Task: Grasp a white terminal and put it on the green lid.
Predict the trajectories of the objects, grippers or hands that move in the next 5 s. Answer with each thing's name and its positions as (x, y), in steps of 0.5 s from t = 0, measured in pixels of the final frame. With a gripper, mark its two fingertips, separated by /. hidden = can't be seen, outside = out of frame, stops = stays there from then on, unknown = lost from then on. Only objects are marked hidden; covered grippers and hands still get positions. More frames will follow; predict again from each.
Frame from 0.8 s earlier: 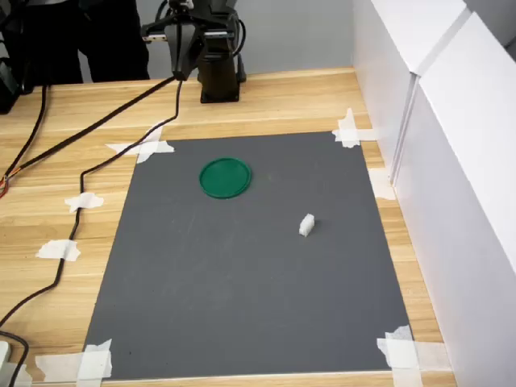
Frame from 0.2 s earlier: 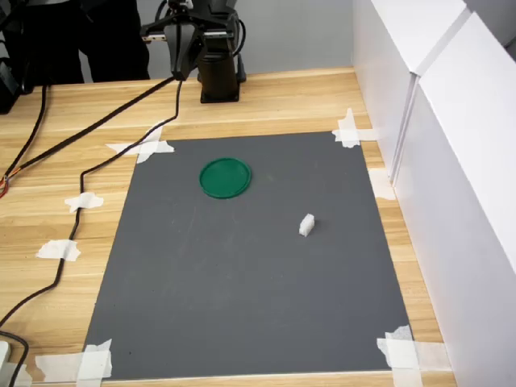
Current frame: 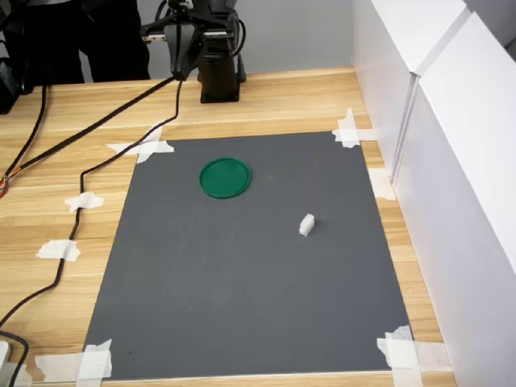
white terminal block: (306, 225) (306, 225) (306, 225) (306, 225) (306, 225) (306, 225) (306, 225) (306, 225) (307, 225) (306, 214) (249, 165)
gripper: (182, 80)/(182, 80) (182, 80)/(182, 80) (184, 83)/(184, 83) (164, 64)/(164, 64) (192, 98)/(172, 101) (244, 131)/(187, 144) (322, 180)/(274, 199) (330, 209)/(284, 225) (330, 218)/(288, 233) (317, 220)/(300, 226) (255, 153)/(239, 160)

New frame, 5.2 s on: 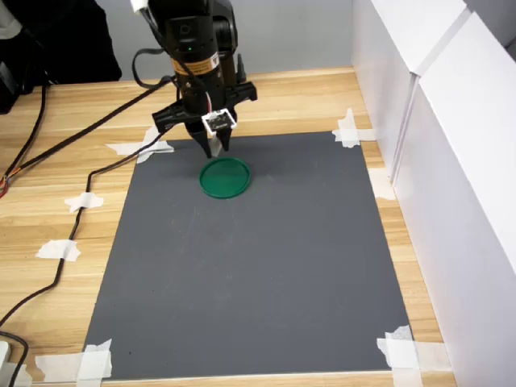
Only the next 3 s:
white terminal block: (215, 146) (217, 163) (214, 169) stops
gripper: (225, 146)/(209, 152) (227, 161)/(212, 167) (239, 161)/(203, 176) (192, 127)/(183, 127) (157, 82)/(157, 82) (173, 87)/(173, 87) (182, 97)/(182, 97)

